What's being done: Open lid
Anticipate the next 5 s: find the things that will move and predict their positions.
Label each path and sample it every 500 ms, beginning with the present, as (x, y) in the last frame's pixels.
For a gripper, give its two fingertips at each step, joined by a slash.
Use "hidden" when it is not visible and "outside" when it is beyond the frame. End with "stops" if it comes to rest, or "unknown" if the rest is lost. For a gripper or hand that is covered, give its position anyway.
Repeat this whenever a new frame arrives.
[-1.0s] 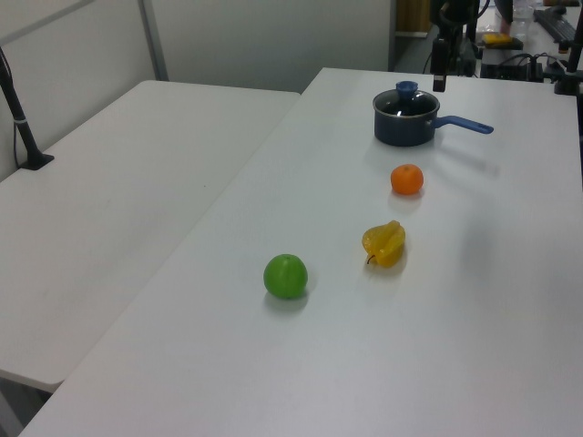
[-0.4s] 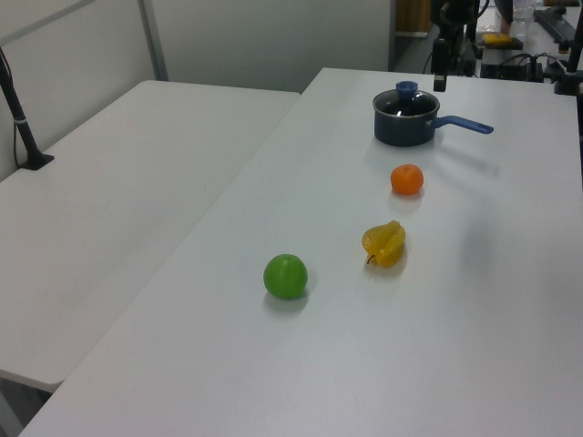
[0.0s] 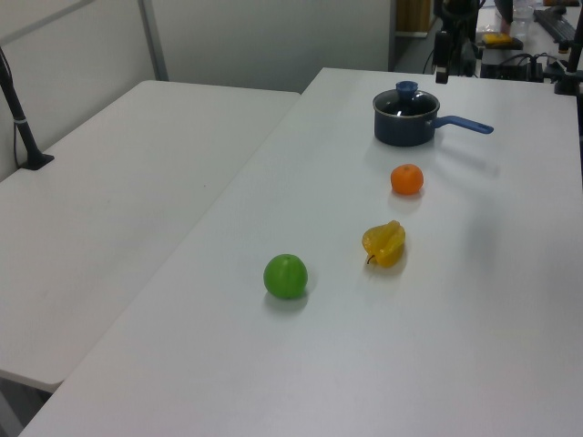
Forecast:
glass lid with blue knob: (406, 101) (406, 101) (406, 101) (406, 101) (406, 101) (406, 101) (406, 101) (406, 101) (404, 89) (375, 100) (356, 152)
gripper: (454, 65)/(442, 84) (456, 35)/(436, 49) (446, 46)/(425, 58) (434, 64)/(416, 76) (420, 78)/(402, 91) (416, 81)/(399, 93) (413, 85)/(399, 94) (412, 85)/(399, 94) (411, 71)/(399, 80) (382, 81)/(368, 89) (361, 132)/(347, 142)

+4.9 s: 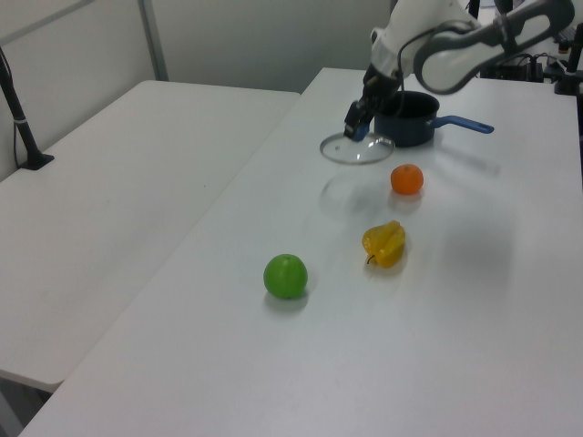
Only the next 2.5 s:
glass lid with blue knob: (357, 147) (350, 193) (343, 204) stops
gripper: (363, 126)/(349, 136) (353, 173)/(339, 186) (347, 183)/(334, 196) (349, 174)/(330, 192) (377, 135)/(358, 155) (436, 93)/(425, 114)

